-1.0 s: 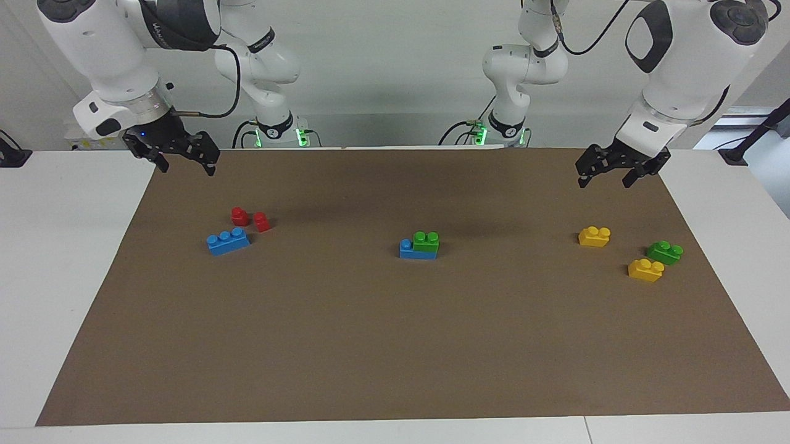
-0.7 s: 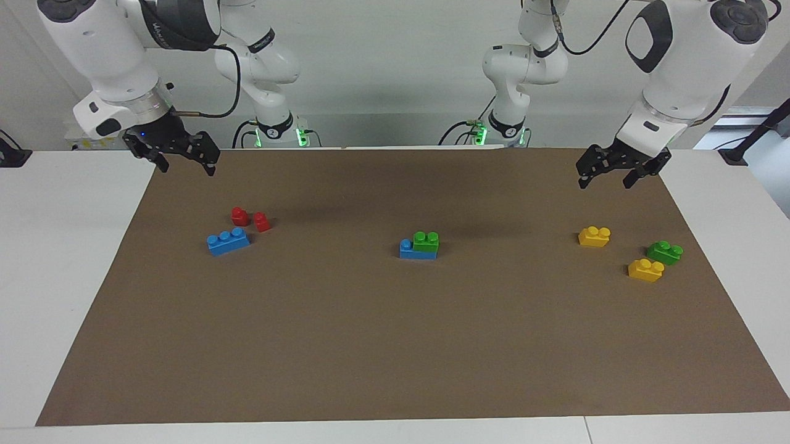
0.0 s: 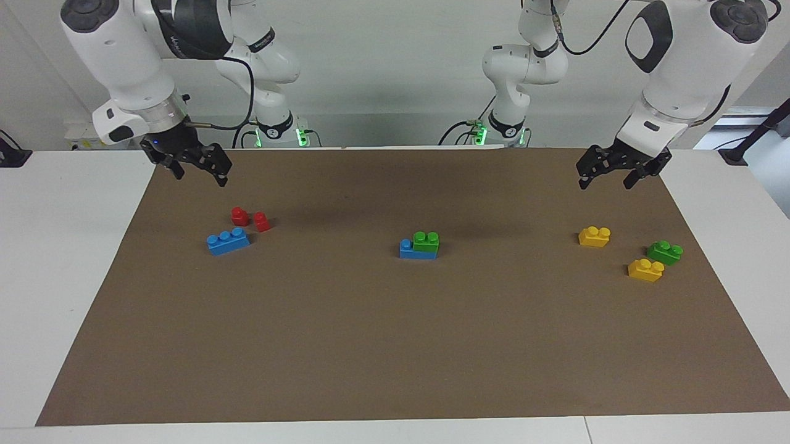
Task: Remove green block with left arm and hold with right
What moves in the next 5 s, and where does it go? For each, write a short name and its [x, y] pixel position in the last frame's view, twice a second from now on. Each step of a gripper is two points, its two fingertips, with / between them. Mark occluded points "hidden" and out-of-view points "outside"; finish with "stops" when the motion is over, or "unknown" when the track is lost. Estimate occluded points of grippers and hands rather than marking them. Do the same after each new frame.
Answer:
green toy brick: [426, 242] [426, 242] [426, 242] [426, 242] [426, 242] [426, 242] [426, 242] [426, 239] [426, 239] [426, 237] [440, 232]
robot's left gripper: [585, 186]/[626, 185] [584, 190]/[625, 189] [573, 191]/[609, 183] [518, 198]/[540, 177] [475, 212]/[477, 185] [456, 234]/[449, 206] [450, 246]/[439, 220] [435, 248]/[427, 221] [431, 246]/[425, 226] [428, 244]/[426, 235] [438, 235]/[435, 225]
robot's right gripper: [183, 176]/[223, 183] [272, 186]/[292, 210] [337, 208]/[338, 238] [375, 221]/[377, 248] [396, 233]/[398, 258] [403, 234]/[406, 261] [405, 241]/[407, 260] [406, 247]/[407, 256] stops

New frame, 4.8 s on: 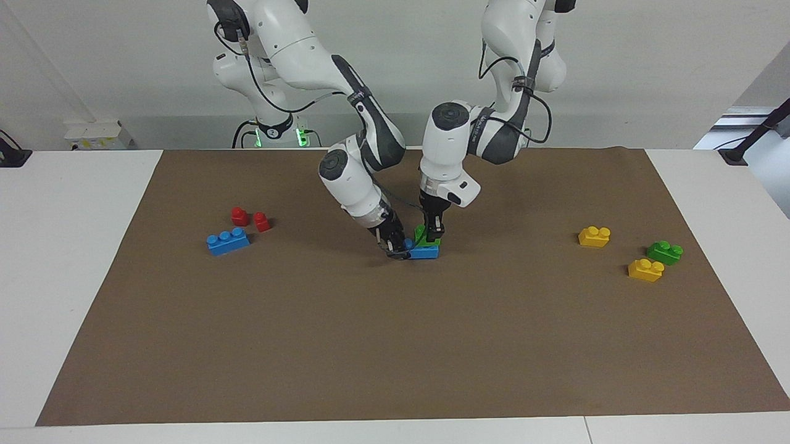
green toy brick: [427, 236] [465, 225] [535, 238] [578, 252] [589, 268] [588, 276] stops
long blue toy brick: [421, 249] [407, 255] [319, 254] [270, 253] [261, 256] stops
robot's left gripper: [431, 242]/[428, 232] [472, 231]/[469, 221] [543, 245]/[541, 234] [585, 258]/[585, 248] [594, 273]/[594, 263] [592, 283]/[592, 273] [584, 289]/[590, 270] [588, 282]/[598, 258] [595, 244]/[621, 228] [600, 187]/[639, 182] [595, 165]/[635, 164]
robot's right gripper: [407, 248]/[408, 257] [394, 253]/[394, 264] [308, 253]/[308, 265] [252, 253]/[251, 264] [252, 256]/[250, 267] [253, 260]/[251, 270] [253, 246]/[250, 273] [232, 223]/[237, 250] [198, 193]/[222, 209] [194, 152]/[233, 157] [183, 161]/[224, 165]

